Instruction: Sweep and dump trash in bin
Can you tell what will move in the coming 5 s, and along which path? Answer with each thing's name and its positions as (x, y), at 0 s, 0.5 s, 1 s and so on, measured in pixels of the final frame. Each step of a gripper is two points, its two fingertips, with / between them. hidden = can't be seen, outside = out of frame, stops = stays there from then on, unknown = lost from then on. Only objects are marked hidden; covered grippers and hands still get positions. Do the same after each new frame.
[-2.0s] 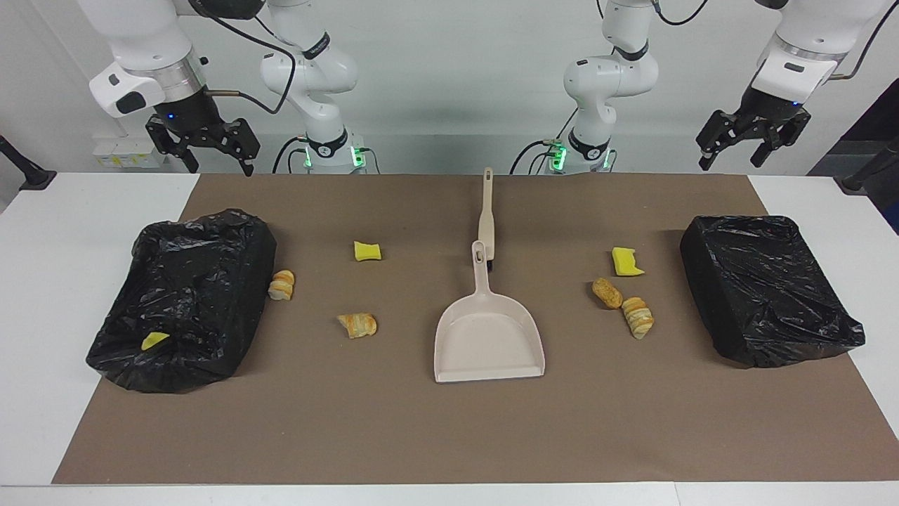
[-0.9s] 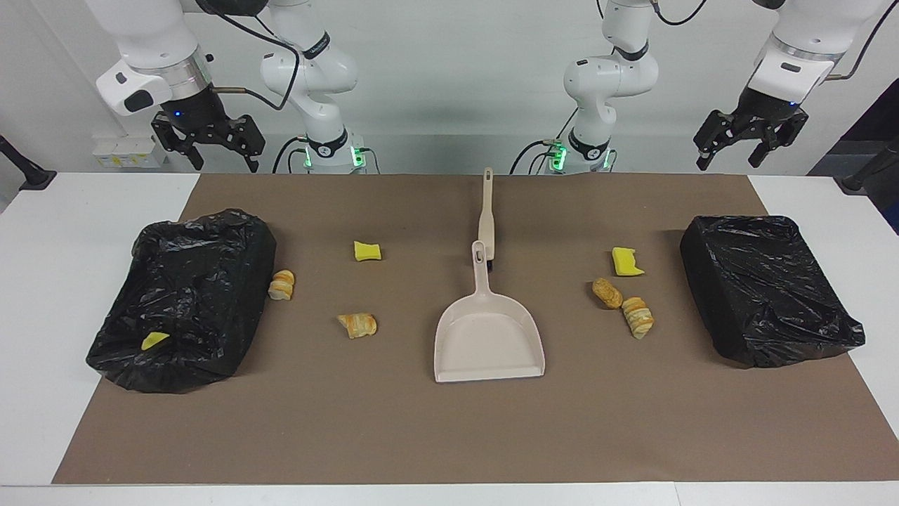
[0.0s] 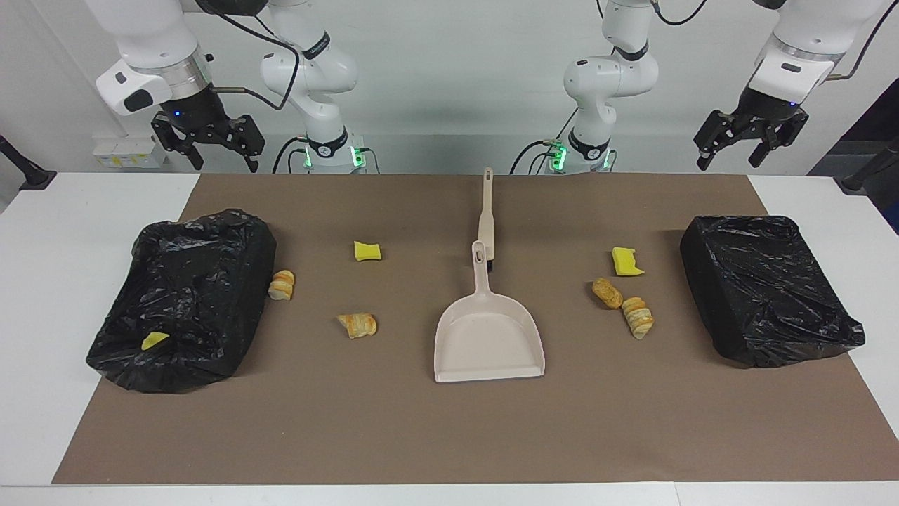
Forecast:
beige dustpan: (487, 327) (487, 327) (487, 327) (487, 327) (487, 327) (487, 327) (487, 327) (487, 327) (488, 327) (487, 326) (462, 322)
robot's left gripper: (705, 166)/(753, 163) (704, 166)/(752, 163) (703, 166)/(751, 163) (710, 166)/(757, 162) (710, 166)/(757, 162) (710, 166)/(757, 162) (708, 165)/(755, 161) (706, 165)/(753, 161) (704, 163)/(751, 159) (693, 166)/(740, 163) (615, 183)/(660, 184)
robot's right gripper: (201, 167)/(253, 169) (196, 166)/(247, 169) (225, 193)/(275, 194) (301, 242)/(348, 238) (400, 262)/(443, 259) (446, 276)/(487, 274) (459, 281)/(499, 278) (460, 281)/(495, 279) (462, 278)/(490, 276) (472, 273)/(485, 272) (437, 260)/(451, 256)

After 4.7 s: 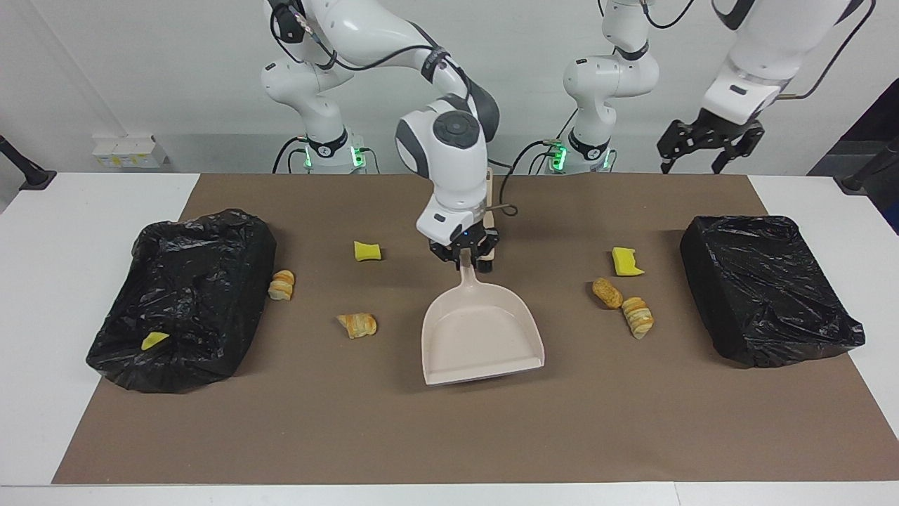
beige dustpan: (480, 325) (444, 320) (416, 318) (407, 305) (399, 292) (400, 279) (413, 267) (439, 270) (451, 273) stops
beige hand brush: (486, 224) (486, 224) (486, 224) (486, 224) (486, 224) (490, 225) (530, 232) (644, 249) (671, 248) (650, 255) (590, 259)
yellow sponge piece: (627, 261) (627, 261) (627, 261) (627, 261) (627, 261) (627, 261) (627, 261) (627, 261) (627, 261) (618, 262) (566, 261)
golden brown bread roll: (607, 292) (607, 292) (607, 292) (607, 292) (607, 292) (607, 292) (607, 292) (607, 292) (607, 292) (607, 292) (566, 296)
robot's left gripper: (667, 171)/(714, 170) (559, 186)/(602, 187) (494, 179)/(531, 181) (473, 194)/(507, 198) (468, 190)/(499, 195) (481, 196)/(491, 197) (514, 197)/(524, 197) (627, 213)/(638, 212) (662, 212)/(673, 211) (635, 220)/(645, 219) (569, 230)/(579, 229)
robot's right gripper: (459, 268)/(472, 266) (406, 263)/(419, 257) (361, 276)/(372, 267) (340, 282)/(348, 270) (338, 279)/(343, 267) (343, 267)/(347, 255) (356, 262)/(358, 251) (389, 264)/(390, 254) (405, 269)/(407, 258) stops

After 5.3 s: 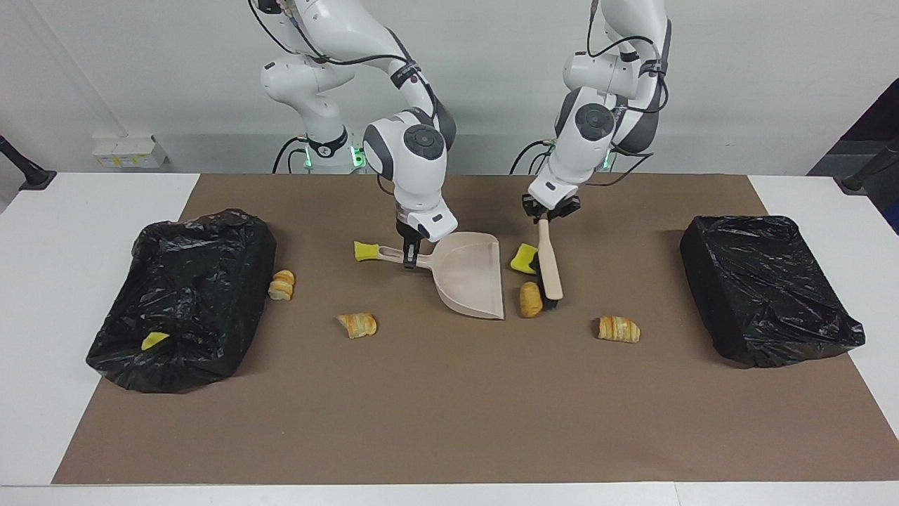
beige dustpan: (458, 273) (458, 273) (458, 273) (458, 273) (458, 273) (458, 273) (458, 273) (448, 280) (419, 282) (350, 278) (241, 270)
beige hand brush: (548, 259) (519, 252) (554, 254) (651, 300) (649, 315) (575, 292) (521, 267) (512, 258) (528, 251) (521, 235) (492, 228)
yellow sponge piece: (524, 259) (474, 253) (471, 253) (471, 253) (471, 253) (471, 253) (470, 251) (458, 257) (431, 259) (363, 253) (262, 245)
golden brown bread roll: (530, 299) (505, 299) (525, 297) (531, 297) (525, 293) (507, 286) (465, 274) (438, 277) (406, 278) (337, 275) (230, 266)
long striped pastry: (618, 329) (618, 329) (618, 329) (618, 329) (595, 320) (541, 297) (491, 285) (470, 284) (441, 283) (375, 278) (270, 271)
robot's left gripper: (533, 222)/(543, 222) (506, 214)/(516, 215) (543, 216)/(553, 217) (647, 257)/(659, 257) (653, 281)/(665, 282) (580, 259)/(590, 261) (519, 229)/(528, 231) (498, 218)/(507, 219) (527, 212)/(538, 213) (504, 196)/(514, 196) (480, 196)/(489, 196)
robot's right gripper: (409, 267)/(410, 257) (409, 267)/(410, 257) (409, 268)/(410, 258) (409, 268)/(411, 258) (409, 268)/(411, 258) (409, 268)/(411, 258) (409, 268)/(410, 258) (403, 272)/(405, 262) (369, 275)/(371, 263) (289, 278)/(291, 266) (167, 269)/(172, 257)

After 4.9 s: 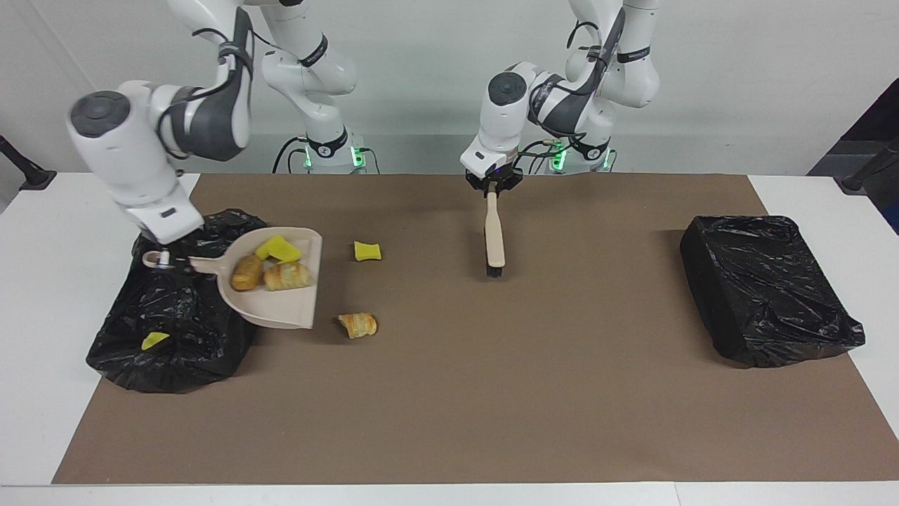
beige dustpan: (258, 275) (166, 246) (136, 237) (122, 228) (155, 235) (201, 249) (294, 279) (357, 295) (420, 314) (444, 327) (455, 333)
yellow sponge piece: (278, 250) (194, 222) (172, 216) (192, 235) hidden hidden (201, 245) stops
golden brown bread roll: (247, 273) (159, 240) (143, 232) (179, 253) hidden hidden (195, 264) stops
long striped pastry: (287, 275) (199, 251) (180, 250) (217, 253) hidden hidden (235, 252) stops
robot's left gripper: (484, 196)/(494, 196) (474, 196)/(483, 195) (473, 197)/(483, 197) (469, 199)/(490, 198) (499, 226)/(532, 220) (585, 235)/(622, 229) (652, 216)/(693, 214) (680, 184)/(727, 181) (681, 176)/(728, 173) stops
robot's right gripper: (192, 274)/(196, 261) (64, 227)/(72, 215) (58, 211)/(66, 199) (30, 186)/(40, 174) (76, 201)/(86, 190) (165, 219)/(177, 209) (261, 228)/(275, 222) (356, 239)/(370, 238) (425, 259)/(439, 259) (445, 280)/(467, 280) (440, 256)/(480, 254)

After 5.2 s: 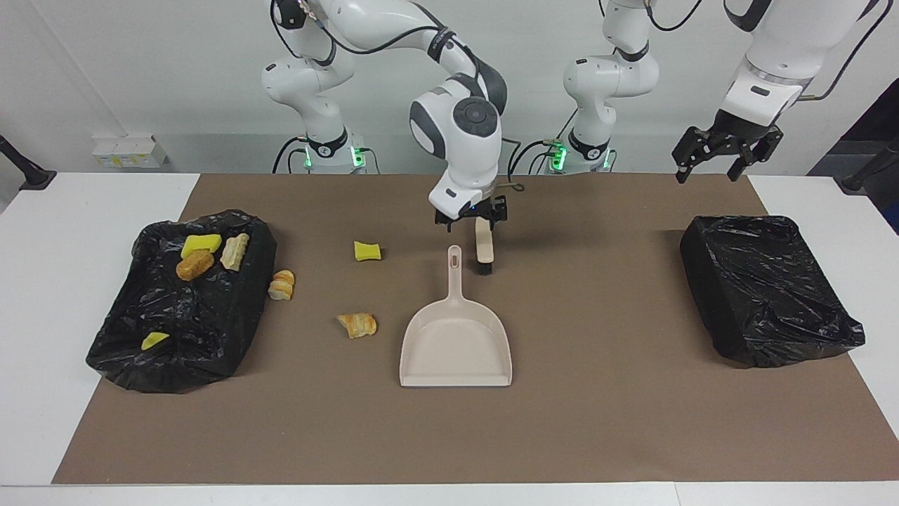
beige dustpan: (455, 333) (455, 333) (455, 333) (455, 333) (455, 333) (455, 333) (456, 333) (465, 334) (496, 320) (524, 293) (513, 273)
beige hand brush: (483, 226) (483, 226) (483, 226) (473, 223) (427, 219) (365, 220) (292, 244) (296, 249) (323, 253) (329, 253) (312, 284)
small striped pastry: (281, 285) (281, 285) (281, 285) (281, 285) (281, 285) (281, 285) (281, 285) (286, 287) (318, 294) (339, 295) (339, 295)
robot's left gripper: (684, 181)/(732, 178) (645, 226)/(694, 228) (567, 252)/(615, 256) (492, 277)/(536, 277) (466, 274)/(508, 276) (442, 274)/(481, 277) (449, 279)/(474, 282) (466, 283)/(478, 284) (543, 262)/(555, 270) (576, 243)/(583, 253) (556, 242)/(561, 252)
robot's right gripper: (450, 229)/(489, 228) (463, 205)/(496, 203) (467, 202)/(489, 201) (469, 195)/(478, 195) (434, 179)/(443, 182) (376, 185)/(385, 189) (309, 207)/(319, 212) (309, 216)/(318, 220) (341, 219)/(351, 222) (320, 218)/(331, 220) (310, 252)/(321, 252)

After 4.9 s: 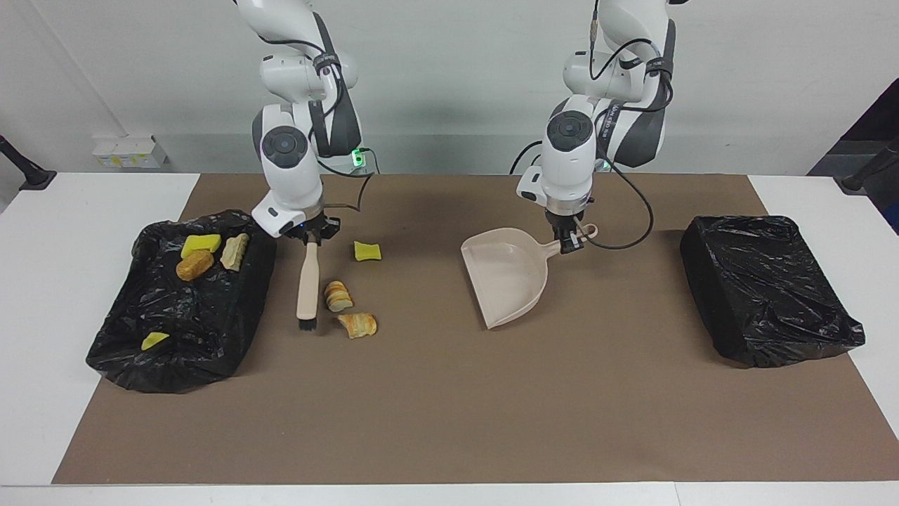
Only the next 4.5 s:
beige hand brush: (308, 280) (344, 291) (404, 283) (451, 276) (467, 262) (412, 251) (366, 235) (348, 225) (371, 248) (422, 266)
small striped pastry: (339, 295) (361, 293) (418, 288) (464, 290) (498, 264) stops
golden croissant piece: (358, 325) (378, 324) (428, 322) (470, 320) (475, 313) (464, 312) stops
small yellow sponge block: (367, 252) (367, 252) (367, 252) (367, 252) (367, 252) (367, 252) (367, 252) (367, 252) (386, 260) (437, 266)
robot's right gripper: (308, 245)/(319, 245) (333, 259)/(343, 258) (389, 250)/(399, 248) (441, 242)/(450, 239) (457, 222)/(466, 219) (409, 213)/(420, 212) (369, 196)/(378, 200) (362, 188)/(370, 192) (388, 216)/(396, 219) (430, 239)/(439, 241)

